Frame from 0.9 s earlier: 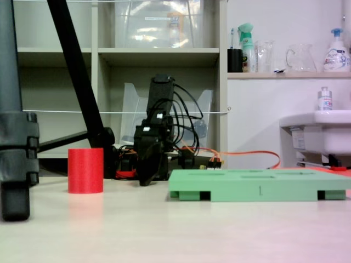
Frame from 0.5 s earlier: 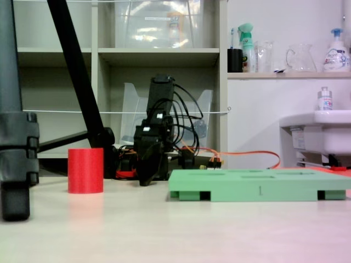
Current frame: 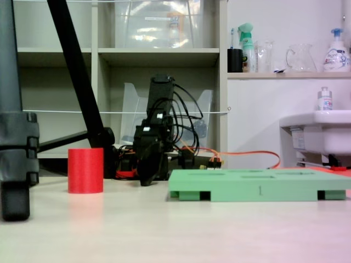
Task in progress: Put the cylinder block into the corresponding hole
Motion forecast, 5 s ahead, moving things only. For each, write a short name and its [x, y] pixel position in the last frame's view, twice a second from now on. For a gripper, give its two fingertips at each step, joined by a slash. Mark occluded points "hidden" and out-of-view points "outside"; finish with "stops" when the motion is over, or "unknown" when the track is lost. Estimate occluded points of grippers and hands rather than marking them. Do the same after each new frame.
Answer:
red cylinder block: [86, 170] [86, 170] [86, 170] [86, 170] [84, 171] [109, 147] [154, 131] [191, 147] [206, 156] [208, 162] [208, 170]
black robot gripper: [143, 184]/[148, 184] [126, 122]/[130, 123] [93, 146]/[99, 147] [78, 159]/[98, 162] [73, 161]/[93, 164] [91, 140]/[120, 141] [130, 126]/[171, 126] [170, 141]/[212, 142] [186, 150]/[228, 150] [187, 159]/[230, 159] [218, 133]/[223, 133]

